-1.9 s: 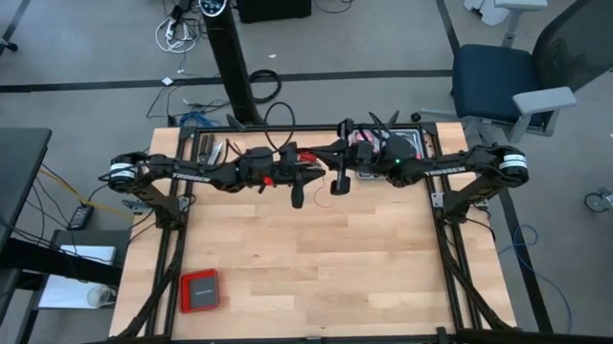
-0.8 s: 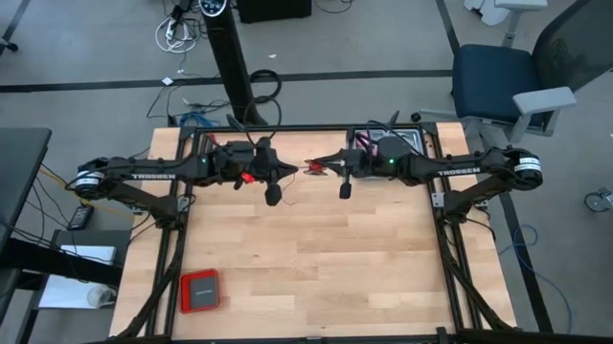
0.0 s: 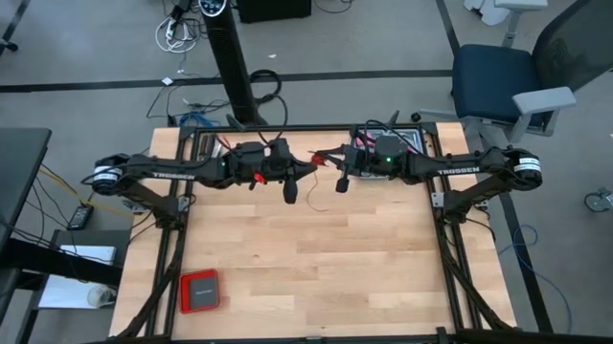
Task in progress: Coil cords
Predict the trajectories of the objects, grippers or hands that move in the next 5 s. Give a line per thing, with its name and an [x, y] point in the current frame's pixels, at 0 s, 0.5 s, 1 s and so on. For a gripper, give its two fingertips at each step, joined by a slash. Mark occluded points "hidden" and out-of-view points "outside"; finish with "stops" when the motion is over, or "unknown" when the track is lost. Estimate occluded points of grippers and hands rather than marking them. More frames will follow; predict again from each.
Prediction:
robot's left gripper: [316, 168]/[316, 168] [319, 171]/[319, 173] [320, 170]/[320, 173] [327, 169]/[328, 172] [328, 170]/[328, 173] [321, 170]/[322, 173] [322, 183]/[322, 185] [327, 191]/[328, 193] [331, 183]/[332, 187] [337, 186]/[339, 190] [337, 190]/[337, 190]
robot's right gripper: [318, 153]/[318, 153] [317, 154]/[318, 154] [317, 154]/[317, 153] [315, 156]/[315, 156] [314, 151]/[314, 151] [313, 153]/[313, 153] [319, 153]/[319, 153] [329, 149]/[329, 149] stops

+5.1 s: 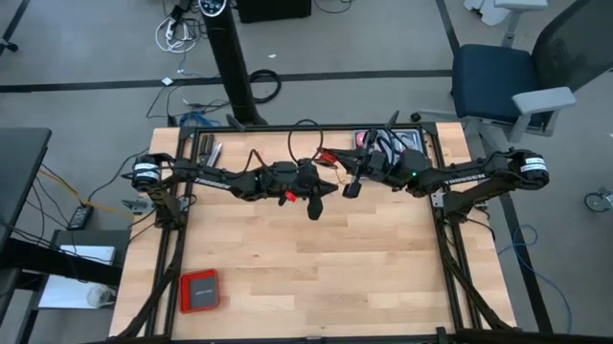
spool of red wire: [328, 159] [327, 161] [330, 169] [339, 173] [340, 173] [328, 169] [319, 165] [320, 164] [320, 165] [322, 171] [322, 172]
robot's left gripper: [337, 188]/[337, 188] [335, 162]/[335, 162] [329, 162]/[329, 162] [315, 176]/[315, 176] [315, 180]/[315, 180] [322, 178]/[322, 178] [322, 177]/[322, 177] [332, 178]/[332, 178] [321, 166]/[321, 166] [316, 169]/[316, 170] [313, 168]/[313, 169]
robot's right gripper: [330, 151]/[331, 150] [331, 152]/[331, 152] [333, 156]/[333, 156] [340, 168]/[340, 168] [340, 169]/[340, 169] [328, 158]/[328, 158] [321, 157]/[321, 157] [323, 153]/[323, 153] [324, 158]/[324, 158] [324, 165]/[324, 164] [325, 166]/[325, 166]

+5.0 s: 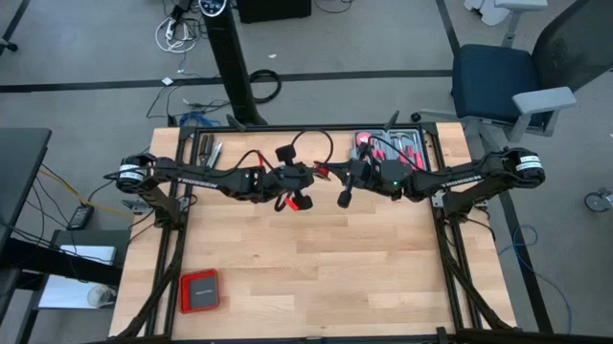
spool of red wire: [322, 172] [323, 176] [324, 174] [327, 185] [328, 190] [326, 185] stops
robot's left gripper: [313, 168]/[313, 169] [305, 156]/[306, 158] [309, 163]/[310, 165] [310, 173]/[310, 175] [314, 181]/[314, 183] [310, 176]/[311, 180] [312, 176]/[312, 181] stops
robot's right gripper: [325, 166]/[325, 166] [324, 170]/[324, 169] [326, 167]/[326, 167] [328, 178]/[328, 178] [329, 183]/[329, 183] [327, 180]/[327, 180] stops

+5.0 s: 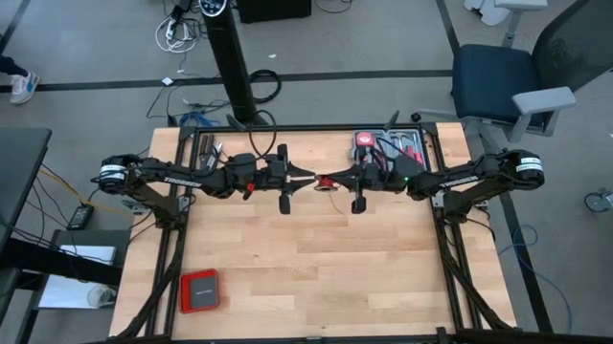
spool of red wire: [326, 183] [323, 183] [321, 185] [319, 167] stops
robot's left gripper: [315, 174]/[315, 180] [315, 174]/[316, 179] [316, 177]/[316, 177] [311, 163]/[311, 163] stops
robot's right gripper: [328, 176]/[328, 176] [326, 176]/[326, 175] [323, 179]/[323, 177] [338, 160]/[339, 157] [337, 180]/[338, 176] [339, 189]/[340, 183] [338, 192]/[339, 186] [337, 197]/[337, 192] [337, 189]/[337, 186] stops

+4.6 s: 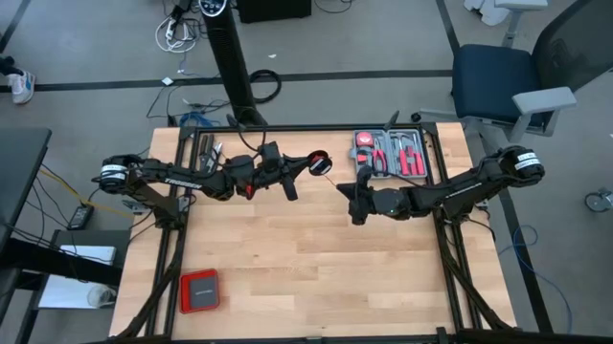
robot's right gripper: [337, 187]/[337, 186] [333, 187]/[333, 187] [315, 200]/[315, 200] [314, 186]/[314, 186] [331, 161]/[331, 161] [332, 171]/[332, 171] [316, 179]/[316, 179] [312, 176]/[312, 176] [316, 173]/[317, 170] [334, 176]/[335, 174] [338, 177]/[339, 172]

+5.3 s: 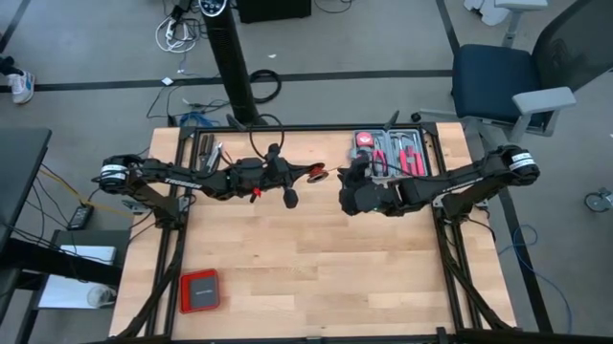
robot's right gripper: [338, 175]/[339, 170] [337, 179]/[337, 174] [340, 179]/[340, 175] [340, 177]/[340, 176] [339, 178]/[339, 177] [342, 176]/[342, 176] [340, 178]/[340, 178] [351, 174]/[351, 174] [338, 181]/[338, 181] [314, 183]/[314, 183] [306, 182]/[306, 182]

